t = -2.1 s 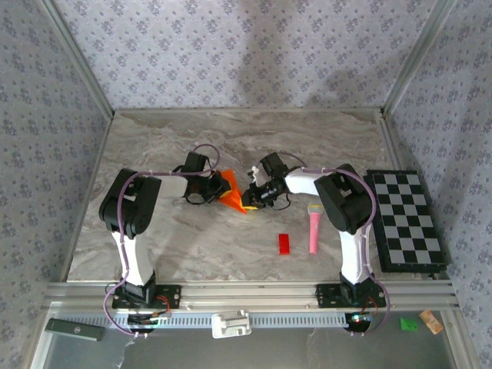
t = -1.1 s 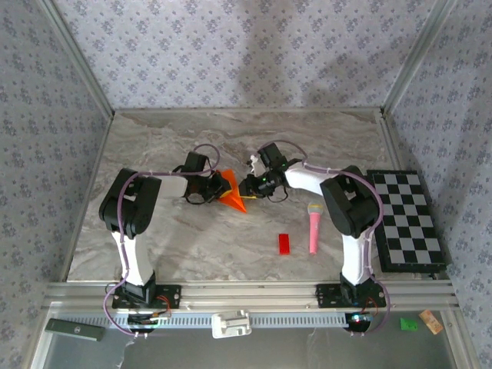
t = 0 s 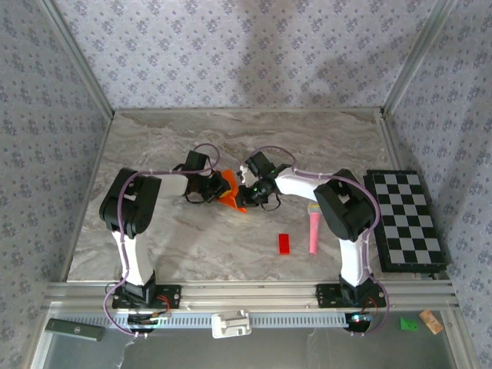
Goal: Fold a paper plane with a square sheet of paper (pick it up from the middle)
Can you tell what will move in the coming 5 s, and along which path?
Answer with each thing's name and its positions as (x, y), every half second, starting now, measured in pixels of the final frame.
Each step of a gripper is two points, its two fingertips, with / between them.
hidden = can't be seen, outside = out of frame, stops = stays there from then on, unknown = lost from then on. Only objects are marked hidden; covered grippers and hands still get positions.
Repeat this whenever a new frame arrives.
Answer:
robot's left gripper: (230, 191)/(231, 191) (230, 192)/(231, 191) (230, 192)/(230, 192) (230, 192)/(230, 192) (230, 192)/(231, 192) (231, 187)/(233, 185) (237, 195)/(237, 195) (236, 198)/(236, 197) (226, 188)/(226, 187) (207, 174)/(208, 174) (190, 159)/(194, 156)
robot's right gripper: (238, 206)/(239, 206) (239, 208)/(240, 208) (241, 211)/(242, 211) (248, 212)/(249, 212) (239, 204)/(240, 204) (241, 205)/(241, 205) (242, 205)/(242, 205) (242, 206)/(242, 206) (243, 206)/(243, 206) (243, 206)/(243, 206) (240, 199)/(244, 199)

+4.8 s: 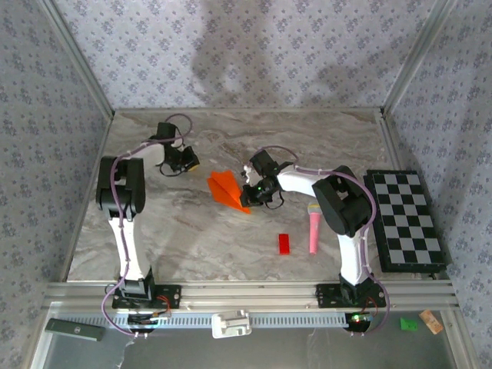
orange folded paper: (226, 189) (227, 188) (224, 187) (222, 186) (220, 173) (217, 158) (219, 151) (221, 151) (220, 151) (205, 157) (198, 162)
robot's left gripper: (197, 166)/(198, 165) (180, 167)/(190, 159) (176, 186)/(193, 171) (183, 184)/(198, 170) (211, 178)/(221, 166) (222, 165)/(227, 157) (225, 158)/(228, 153) (226, 155)/(227, 153) (224, 157)/(224, 157) (214, 159)/(215, 159) (207, 170)/(207, 170)
robot's right gripper: (243, 205)/(244, 205) (237, 178)/(243, 179) (230, 181)/(237, 180) (228, 182)/(228, 182) (225, 159)/(225, 159) (224, 151)/(224, 151) (225, 147)/(225, 147) (227, 146)/(227, 146) (232, 147)/(235, 151) (261, 145)/(272, 147) (282, 155)/(295, 158)

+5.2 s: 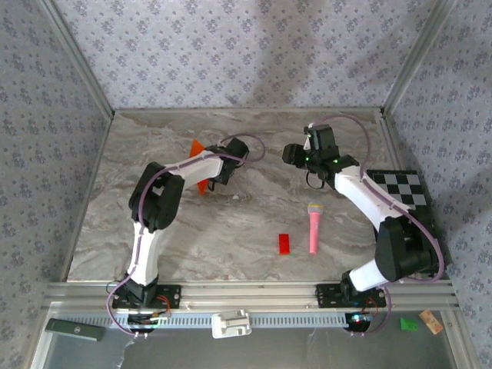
orange folded paper: (200, 165) (208, 171) (212, 172) (217, 173) (222, 174) (232, 175) (232, 175) (232, 175) (234, 175) (233, 171) (228, 165)
robot's left gripper: (208, 173)/(208, 173) (213, 178)/(216, 179) (219, 179)/(226, 181) (223, 181)/(232, 183) (228, 183)/(238, 184) (237, 174)/(249, 174) (187, 173)/(205, 164) (152, 201)/(173, 183) (153, 201)/(173, 183) (158, 199)/(177, 180) (177, 190)/(192, 174)
robot's right gripper: (287, 153)/(300, 156) (288, 153)/(301, 156) (287, 154)/(299, 158) (286, 154)/(299, 158) (286, 154)/(298, 158) (287, 157)/(300, 162) (251, 162)/(265, 163) (213, 183)/(227, 179) (223, 185)/(230, 183) (229, 181)/(229, 181) (229, 177)/(229, 177)

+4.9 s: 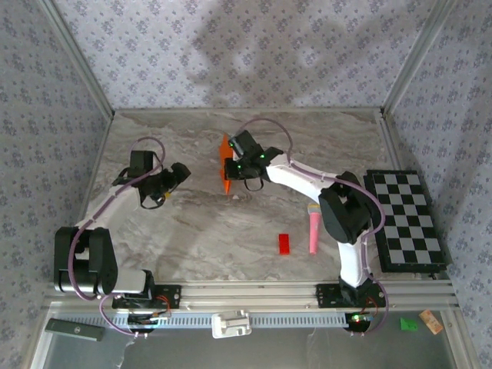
orange folded paper: (228, 161) (229, 178) (232, 178) (234, 178) (227, 170) (227, 171) (231, 177) (233, 180) stops
robot's left gripper: (171, 192)/(187, 175) (206, 187)/(214, 180) (223, 193)/(226, 191) (230, 189)/(232, 188) (211, 187)/(212, 186) (210, 196)/(211, 194) (216, 196)/(218, 194) (222, 195)/(223, 194) (223, 194)/(223, 194) (214, 189)/(216, 187) (220, 187)/(225, 179)
robot's right gripper: (228, 172)/(228, 172) (233, 189)/(233, 189) (236, 190)/(238, 190) (238, 190)/(240, 191) (230, 179)/(230, 180) (232, 184)/(233, 185) (238, 190)/(239, 190) (237, 193)/(238, 194) (235, 194)/(235, 195) stops

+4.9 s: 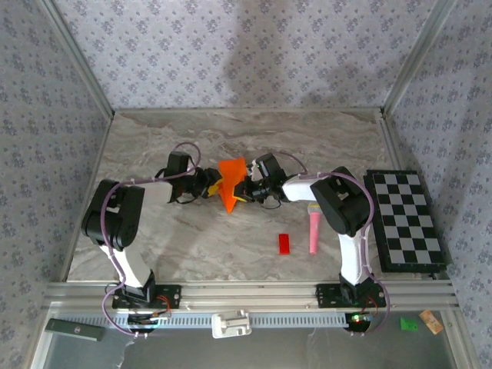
robot's left gripper: (218, 187)/(223, 179) (224, 190)/(228, 183) (225, 188)/(230, 180) (216, 188)/(222, 178) (223, 194)/(227, 188) (226, 192)/(229, 188) stops
robot's right gripper: (233, 195)/(234, 195) (233, 195)/(233, 195) (233, 195)/(233, 195) (233, 195)/(233, 195) (232, 195)/(233, 196) (231, 196)/(232, 197) (230, 196)/(232, 197) (231, 197)/(234, 199) (230, 201)/(233, 202) (234, 198)/(238, 199) (225, 204)/(228, 204)

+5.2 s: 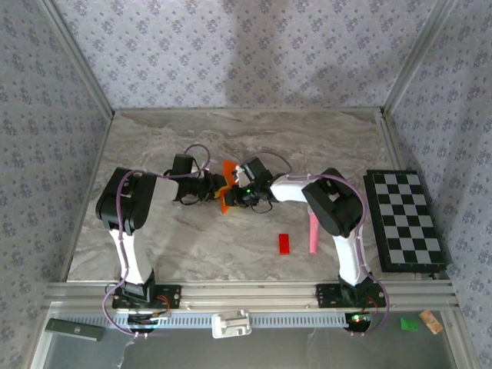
orange folded paper: (229, 185) (228, 185) (228, 185) (228, 185) (229, 184) (231, 184) (244, 191) (248, 193) stops
robot's left gripper: (226, 190)/(229, 185) (214, 180)/(218, 175) (226, 179)/(226, 178) (224, 184)/(224, 184) (224, 187)/(224, 187) (225, 186)/(225, 185) (225, 182)/(227, 181) (242, 202)/(243, 202) (239, 197)/(240, 197) stops
robot's right gripper: (225, 203)/(227, 204) (225, 203)/(227, 204) (225, 203)/(227, 204) (225, 198)/(228, 199) (234, 178)/(236, 179) (230, 177)/(231, 177) (245, 182)/(247, 183) (252, 185)/(254, 186) (253, 184)/(255, 186) (255, 178)/(264, 184) (261, 196)/(268, 203)

